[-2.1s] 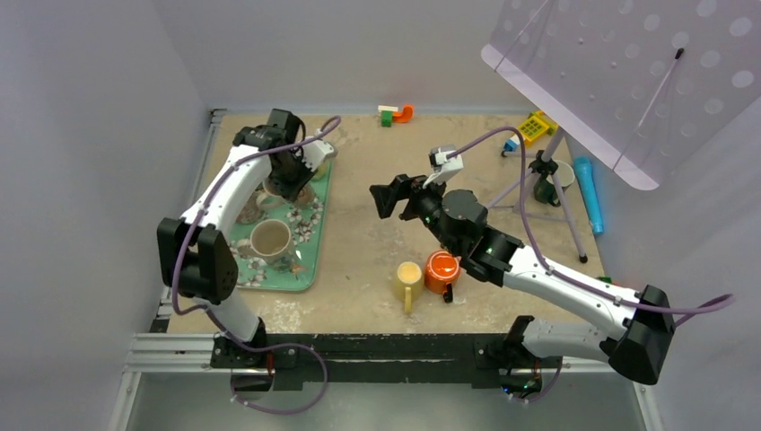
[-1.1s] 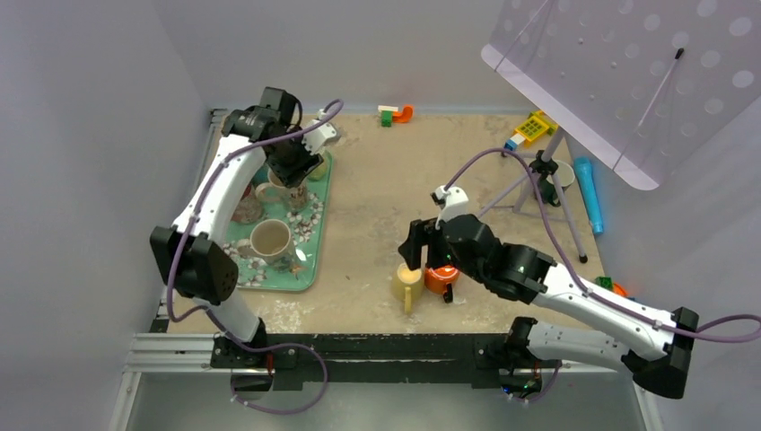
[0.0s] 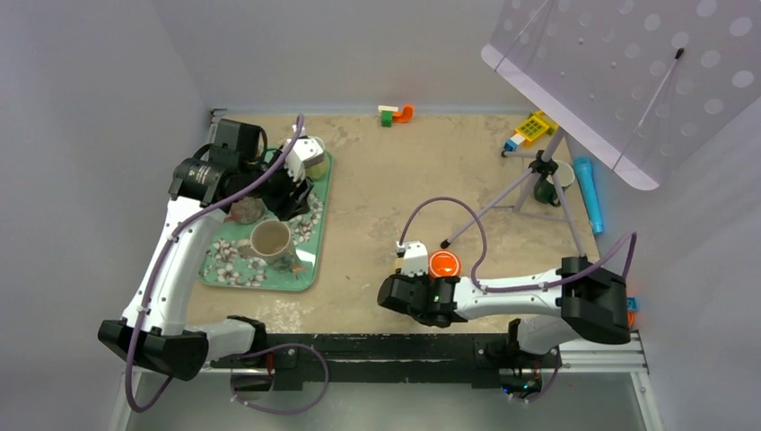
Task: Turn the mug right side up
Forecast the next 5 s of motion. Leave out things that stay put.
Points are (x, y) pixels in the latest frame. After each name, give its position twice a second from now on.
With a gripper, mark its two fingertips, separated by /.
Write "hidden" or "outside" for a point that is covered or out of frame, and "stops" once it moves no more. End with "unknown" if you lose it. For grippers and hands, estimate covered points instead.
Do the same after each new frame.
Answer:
yellow mug: (408, 279) (376, 205) (353, 184) (314, 177) (234, 201) (218, 246) stops
robot's left gripper: (298, 190)/(310, 209) (320, 191)/(327, 227) (336, 174)/(336, 202) (334, 193)/(334, 194) (221, 205)/(223, 206) (226, 248)/(227, 249) (227, 249)/(238, 256) (226, 224)/(241, 235) (258, 219)/(270, 234) (266, 208)/(275, 219) (280, 208)/(282, 211)
robot's right gripper: (403, 293)/(407, 292) (384, 204)/(386, 202) (340, 218)/(342, 214) (323, 212)/(338, 193) (350, 219)/(380, 204) (366, 221)/(399, 208) (396, 241)/(432, 235) (423, 286)/(459, 284) (421, 292)/(454, 290) (414, 291)/(444, 290) (413, 288)/(442, 287)

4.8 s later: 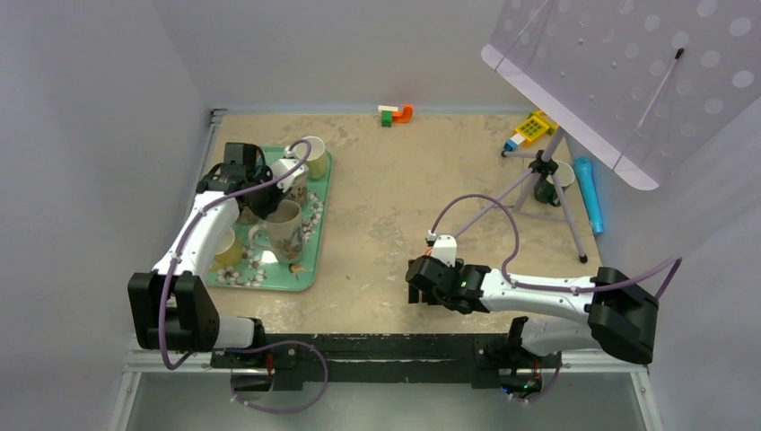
orange mug: (441, 267) (440, 266) (439, 265) (439, 265) (439, 265) (435, 261) (374, 229) (342, 173) (307, 175) (282, 224) (277, 255)
large beige mug: (282, 229) (279, 239) (278, 240) (280, 219) (281, 210) stops
robot's left gripper: (272, 204)/(276, 208) (280, 209)/(283, 215) (278, 233)/(280, 236) (277, 207)/(279, 209) (272, 194)/(280, 203) (261, 173)/(276, 187) (294, 175)/(306, 193) (312, 188)/(311, 218) (309, 203)/(309, 207) (276, 242)/(278, 245) (273, 265)/(274, 268)
robot's right gripper: (413, 290)/(443, 289) (413, 287)/(443, 287) (413, 287)/(442, 286) (413, 286)/(442, 286) (414, 286)/(444, 286) (432, 286)/(435, 286) (375, 243)/(379, 241) (328, 201)/(331, 198) (295, 213)/(301, 205) (367, 225)/(397, 212) (403, 224)/(436, 219)

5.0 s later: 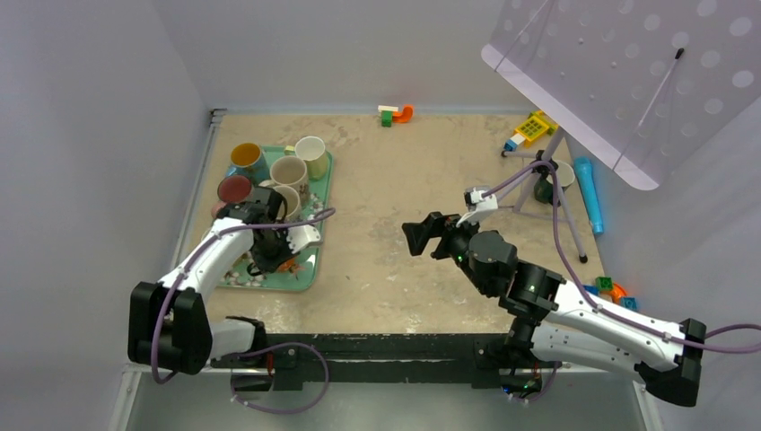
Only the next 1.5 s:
robot's left gripper: (273, 267)/(274, 270) (271, 229)/(286, 262) (217, 200)/(259, 205) (220, 227)/(260, 230)
robot's right gripper: (404, 224)/(437, 219) (411, 223)/(446, 220) (463, 211)/(498, 220) (467, 211)/(502, 220)

